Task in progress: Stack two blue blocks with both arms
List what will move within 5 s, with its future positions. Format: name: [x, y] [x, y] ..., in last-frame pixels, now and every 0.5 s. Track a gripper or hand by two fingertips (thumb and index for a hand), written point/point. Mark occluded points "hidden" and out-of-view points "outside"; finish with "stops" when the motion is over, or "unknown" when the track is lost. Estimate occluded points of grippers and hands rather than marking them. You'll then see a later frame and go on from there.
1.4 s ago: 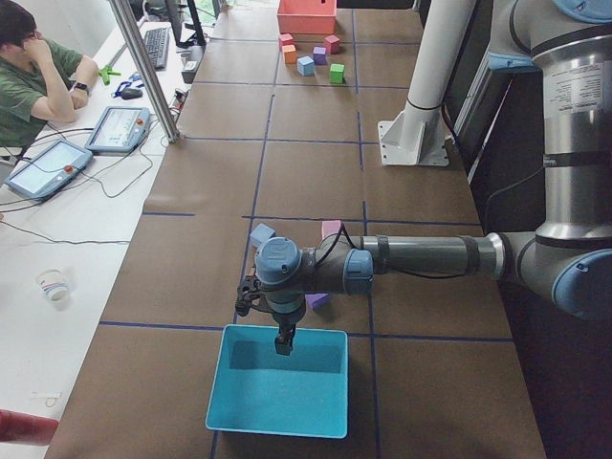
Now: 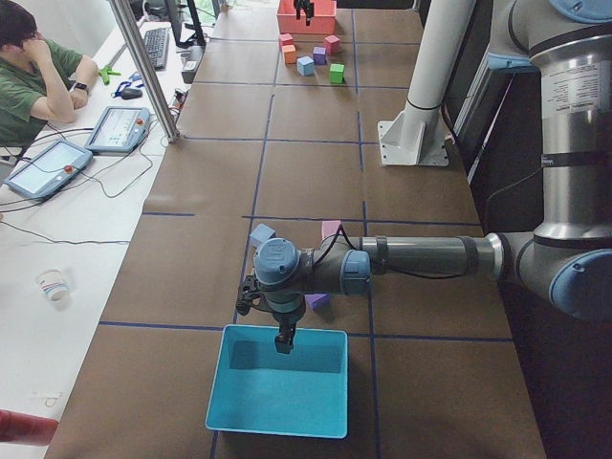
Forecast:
light blue block: [305, 66] [305, 66] [305, 66] [305, 66] [305, 66] [303, 70] [291, 84] [280, 114] [282, 133] [284, 139] [284, 139]
hand on the left: [29, 40]/[37, 32] [29, 40]/[37, 33] [29, 40]/[37, 33] [29, 40]/[37, 33] [29, 40]/[37, 33] [29, 40]/[37, 33] [29, 40]/[37, 33] [9, 46]/[15, 38] [2, 49]/[2, 39] stops
robot's right gripper: [307, 28]/[298, 22] [302, 52]/[295, 44] [305, 65]/[299, 55] [308, 67]/[300, 58] [311, 72]/[304, 63] [308, 74]/[304, 69] [294, 87]/[293, 81] [283, 121]/[285, 114] [284, 140]/[287, 132] [285, 143]/[288, 130] [272, 122]/[275, 110]

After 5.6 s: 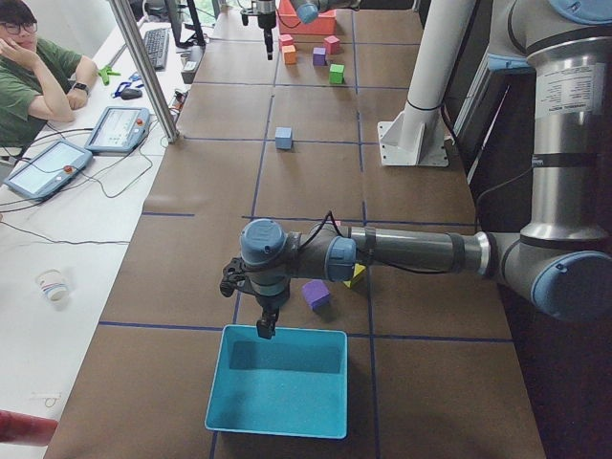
light blue block: hidden [263, 238] [263, 238] [263, 238] [264, 239] [265, 239] [262, 227] [258, 209] [256, 188] [274, 155] [289, 126]
robot's left gripper: [273, 333]/[284, 301] [236, 302]/[252, 272] [231, 272]/[246, 245] [253, 245]/[270, 224] [260, 245]/[278, 226] [257, 245]/[272, 226] [259, 248]/[273, 229] [256, 233]/[265, 222] [252, 193]/[258, 182] [274, 148]/[276, 139] [290, 131]/[292, 123]
robot's right gripper: [271, 62]/[269, 53] [286, 29]/[280, 21] [308, 4]/outside [315, 3]/outside stops

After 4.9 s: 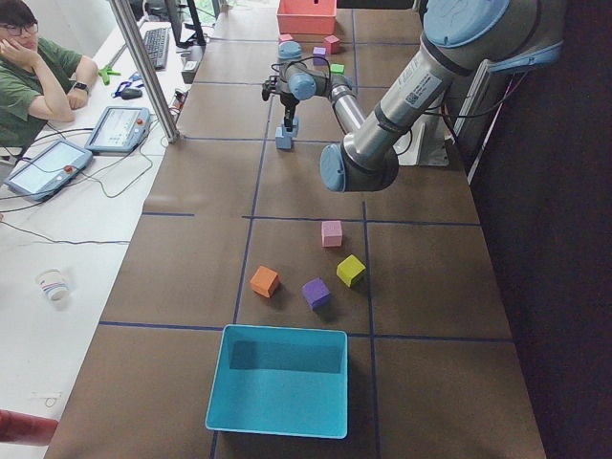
robot's left gripper: [289, 132]/[291, 124] [287, 130]/[289, 122] [283, 130]/[286, 122] [282, 129]/[285, 121] [282, 130]/[284, 122] [281, 131]/[285, 118] [275, 128]/[279, 112] [264, 162]/[275, 146] [255, 235]/[267, 211] [265, 305]/[274, 273] [277, 340]/[285, 306]

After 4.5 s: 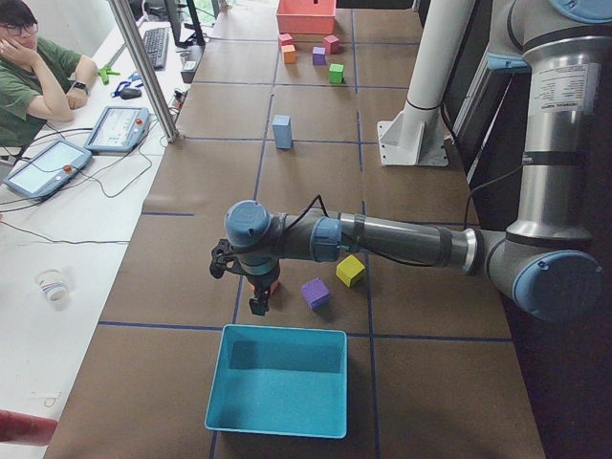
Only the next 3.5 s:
hand on the left: [3, 49]/[2, 38] [3, 50]/[2, 41] [2, 52]/[1, 43] [2, 53]/[1, 45] [2, 53]/[1, 44] [3, 52]/[2, 43] [23, 52]/[24, 45] [63, 53]/[70, 52]
robot's left gripper: [265, 306]/[274, 273] [277, 340]/[285, 306] [278, 345]/[286, 311] stops

